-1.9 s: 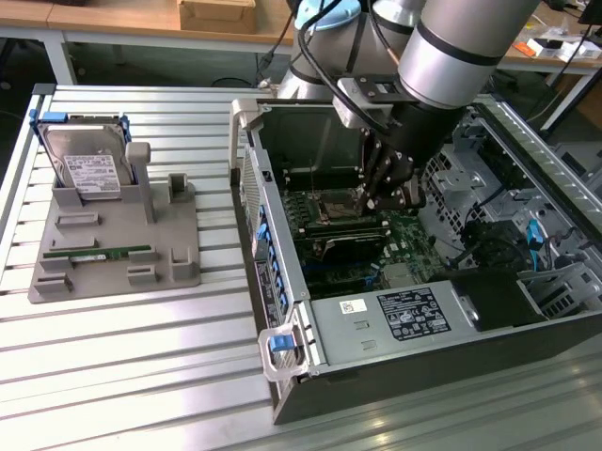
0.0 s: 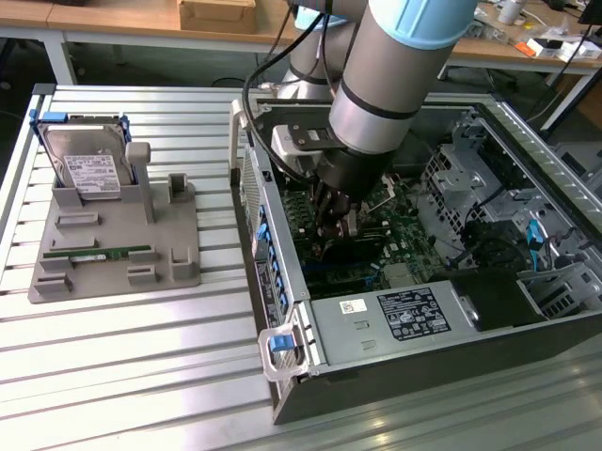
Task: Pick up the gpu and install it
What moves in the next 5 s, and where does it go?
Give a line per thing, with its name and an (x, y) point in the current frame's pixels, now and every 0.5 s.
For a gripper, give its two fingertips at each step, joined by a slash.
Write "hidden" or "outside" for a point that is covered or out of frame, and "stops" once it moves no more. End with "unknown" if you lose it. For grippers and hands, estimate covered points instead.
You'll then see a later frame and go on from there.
gripper: (286, 232)/(286, 232) (285, 233)/(285, 233) (298, 221)/(298, 221) (333, 216)/(333, 216) (335, 223)/(335, 223) (335, 221)/(335, 221) (345, 198)/(345, 199) (354, 174)/(354, 175) (367, 168)/(367, 169) (373, 168)/(373, 168) (376, 168)/(376, 168)

